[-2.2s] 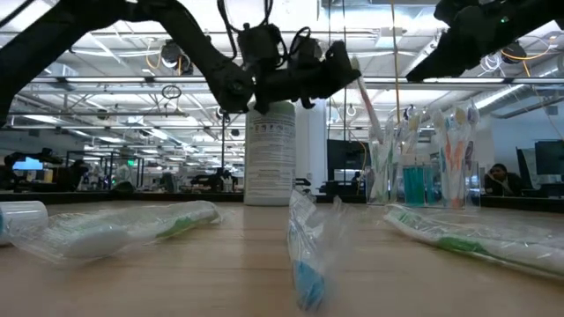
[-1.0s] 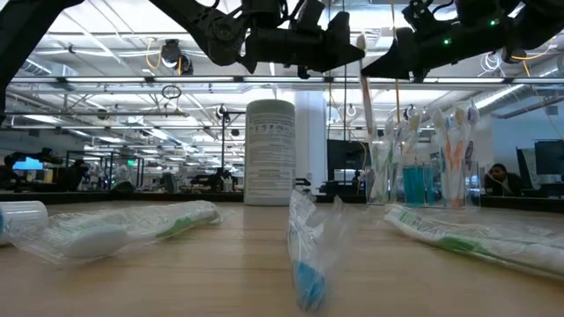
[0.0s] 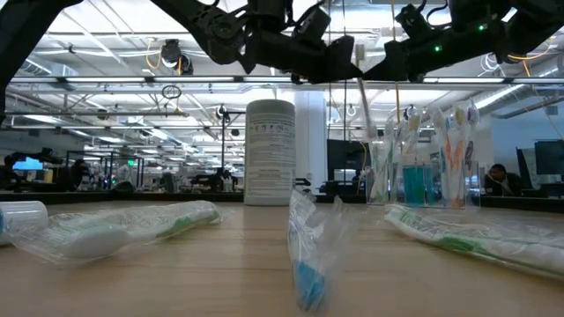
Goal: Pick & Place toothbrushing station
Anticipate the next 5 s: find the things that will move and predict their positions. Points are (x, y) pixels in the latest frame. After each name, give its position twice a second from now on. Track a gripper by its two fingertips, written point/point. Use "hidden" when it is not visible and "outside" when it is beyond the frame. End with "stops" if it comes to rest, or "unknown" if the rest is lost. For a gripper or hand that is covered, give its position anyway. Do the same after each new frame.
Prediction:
wrapped pink toothbrush: (365, 97) (375, 100) (386, 103) (389, 115) (387, 134) (384, 153) stops
small teal mouthwash bottle: (9, 224) (9, 224) (9, 224) (9, 224) (9, 224) (9, 224) (9, 224) (9, 224) (9, 224) (41, 222) (55, 219)
robot's left gripper: (353, 73)/(361, 71) (335, 92)/(349, 93) (298, 57)/(310, 53) (253, 43)/(263, 37) (256, 38)/(265, 28) (255, 35)/(263, 24) (221, 54)/(223, 37) (146, 10)/outside outside outside (23, 214)/(31, 219)
robot's right gripper: (363, 77)/(363, 77) (378, 91)/(378, 91) (383, 82)/(383, 82) (391, 102)/(391, 102) (388, 133)/(388, 133) (387, 131)/(389, 132) (384, 107)/(389, 109) (382, 88)/(385, 91) (375, 57)/(378, 60) (374, 52)/(378, 54) (374, 48)/(378, 49)

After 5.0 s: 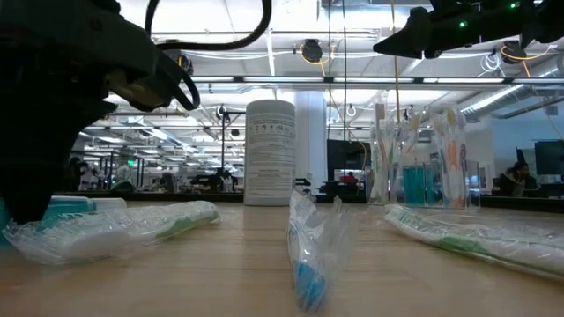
small teal mouthwash bottle: (55, 219) (175, 147) (273, 62) (328, 48) (340, 52) (343, 45) (346, 39) (350, 49) (361, 68) (363, 99) (389, 129)
robot's left gripper: (23, 214)/(31, 219) (164, 146)/(174, 145) (271, 45)/(277, 43) (324, 67)/(329, 64) (336, 51)/(341, 48) (341, 42)/(346, 38) (342, 39)/(347, 35) (337, 42)/(346, 38) (282, 8)/(293, 8) (244, 18)/(252, 17) (247, 39)/(254, 41)
robot's right gripper: (374, 48)/(378, 49) (374, 47)/(378, 48) (370, 20)/(367, 26) (349, 15)/(346, 23) (349, 11)/(346, 19) (348, 11)/(345, 18) (348, 10)/(345, 17) (344, 29)/(342, 35) (355, 48)/(357, 53) (349, 90)/(355, 91) (376, 121)/(384, 122)

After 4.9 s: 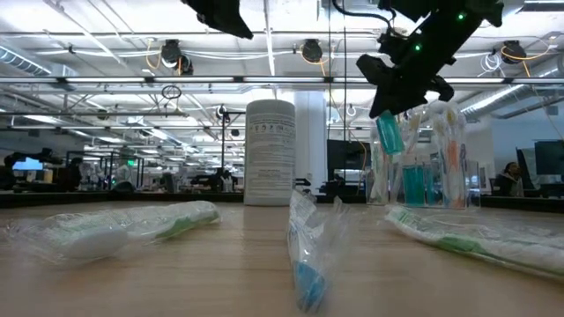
small teal mouthwash bottle: (387, 128) (397, 137) (405, 139) (413, 150) (420, 172) (421, 180) (420, 180) (420, 180) (420, 180) (420, 180) hidden
wrapped green toothbrush: (478, 241) (478, 241) (478, 241) (478, 241) (478, 241) (478, 241) (478, 241) (478, 241) (479, 241) (484, 241) (490, 241)
robot's left gripper: (245, 36)/(252, 37) (257, 45)/(263, 48) (261, 49)/(267, 52) (261, 49)/(268, 51) (261, 49)/(268, 51) (260, 52)/(266, 53) (255, 62)/(261, 63) (253, 64)/(260, 64) (249, 70)/(256, 69) stops
robot's right gripper: (373, 116)/(380, 117) (386, 128)/(395, 129) (395, 133)/(403, 134) (398, 136)/(406, 136) (406, 154)/(416, 153) (378, 117)/(387, 121) (336, 24)/(338, 38) (372, 82)/(383, 98) (388, 173)/(415, 188) (403, 186)/(431, 198) (438, 220)/(465, 226)

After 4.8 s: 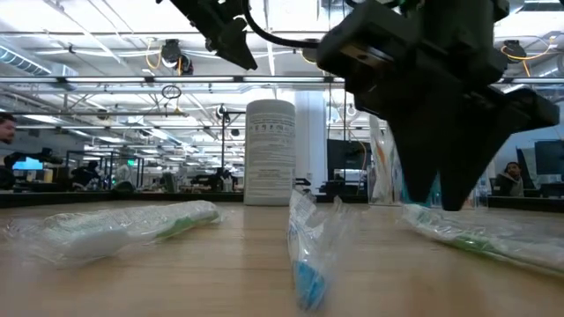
wrapped green toothbrush: (486, 240) (493, 240) (478, 189) (445, 116) (436, 118) (445, 158) (444, 158) (447, 159) (448, 162) (446, 160) (443, 158)
robot's right gripper: (430, 196)/(458, 204) (417, 242)/(442, 248) (395, 195)/(397, 196) (391, 79)/(391, 79) (417, 75)/(417, 75) (426, 135)/(426, 135) (428, 133)/(428, 133) (439, 144)/(439, 144) (434, 144)/(434, 144) (432, 145)/(439, 145) (423, 115)/(429, 118)

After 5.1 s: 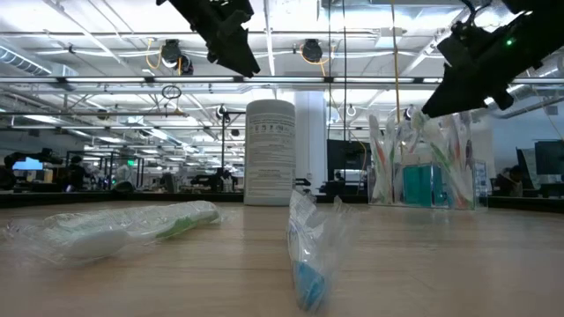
wrapped green toothbrush: (118, 231) (118, 231) (118, 231) (118, 231) (118, 231) (121, 230) (144, 229) (247, 149) (337, 76) (383, 62) (386, 103)
robot's left gripper: (252, 77)/(258, 73) (254, 75)/(259, 67) (219, 78)/(224, 61) (173, 105)/(120, 108) (215, 161)/(150, 174) (232, 161)/(169, 176) (212, 214)/(153, 226) (243, 168)/(242, 168) outside (375, 54)/(375, 54) (390, 86)/(390, 86)
robot's right gripper: (424, 111)/(429, 114) (403, 57)/(404, 61) (396, 73)/(398, 77) (395, 75)/(397, 79) (380, 59)/(382, 62) (370, 52)/(371, 55) (371, 60)/(374, 65) (378, 47)/(381, 53) (421, 45)/(419, 54) stops

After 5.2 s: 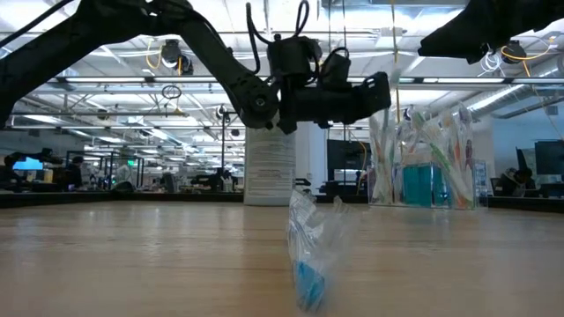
wrapped green toothbrush: (385, 116) (386, 148) (389, 153) stops
wrapped blue toothbrush: (313, 250) (313, 250) (313, 250) (313, 250) (313, 250) (313, 250) (313, 250) (319, 248) (326, 241) (332, 237) (351, 240)
robot's left gripper: (386, 100)/(386, 100) (379, 131)/(380, 130) (385, 147)/(387, 147) (371, 126)/(385, 128) (273, 61)/(281, 55) (207, 60)/(212, 53) (195, 67)/(199, 60) (204, 61)/(206, 56) stops
robot's right gripper: (423, 43)/(420, 51) (423, 44)/(420, 51) (423, 44)/(420, 51) (423, 44)/(420, 51) (403, 33)/(403, 43) outside/(335, 15) (307, 108)/(316, 131) (291, 190)/(308, 214) (268, 188)/(281, 207) (248, 168)/(257, 177) (244, 186)/(260, 202)

